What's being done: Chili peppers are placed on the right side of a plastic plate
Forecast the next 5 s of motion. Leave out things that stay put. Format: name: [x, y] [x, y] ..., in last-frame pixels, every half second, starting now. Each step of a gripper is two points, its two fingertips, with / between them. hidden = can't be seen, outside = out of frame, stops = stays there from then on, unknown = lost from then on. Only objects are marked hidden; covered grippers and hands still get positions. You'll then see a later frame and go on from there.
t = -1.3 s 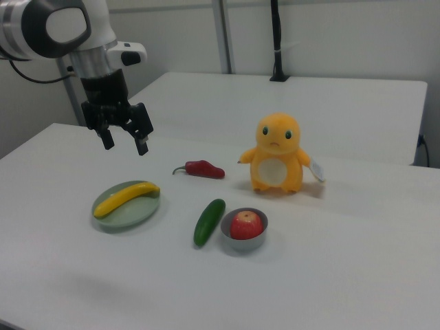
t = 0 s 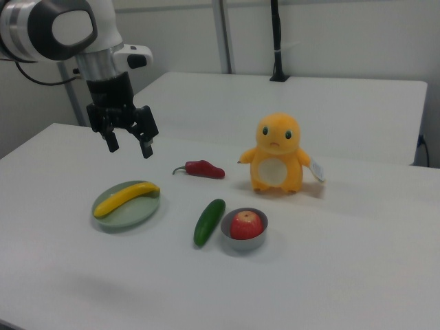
gripper: [148, 155]/[118, 150] [149, 157]/[119, 152] [146, 152]/[116, 148] [163, 141]/[139, 133] [177, 141]/[163, 126] [183, 143]/[178, 122] [197, 156]/[196, 133] [208, 164]/[206, 139] [210, 177]/[208, 152] [210, 184]/[208, 160] [209, 180]/[207, 161]

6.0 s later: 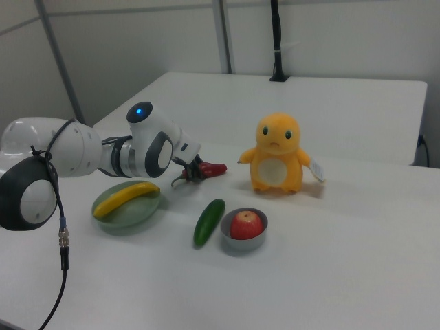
red chili pepper: [202, 172] [200, 160] [198, 148] [165, 140] [133, 145] [112, 154] [144, 166] [167, 179] [170, 196] [174, 214] [175, 218]
gripper: [205, 178]/[203, 165] [205, 170]/[203, 158] [201, 155]/[199, 143] [174, 145]/[171, 135] [126, 144]/[118, 137] [118, 158]/[109, 153] [165, 164]/[152, 162] [171, 187]/[157, 186] [177, 206]/[163, 204] [182, 214]/[167, 211] [189, 209]/[163, 202]

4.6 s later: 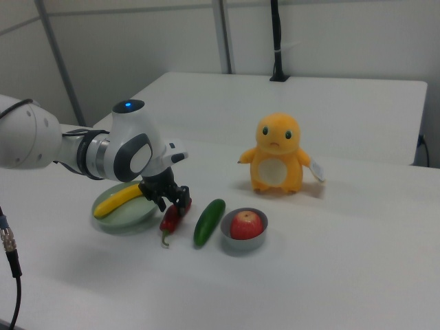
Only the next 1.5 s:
gripper: [183, 214]/[167, 210] [189, 206]/[163, 199] [179, 181]/[151, 175] [163, 160]/[135, 155]

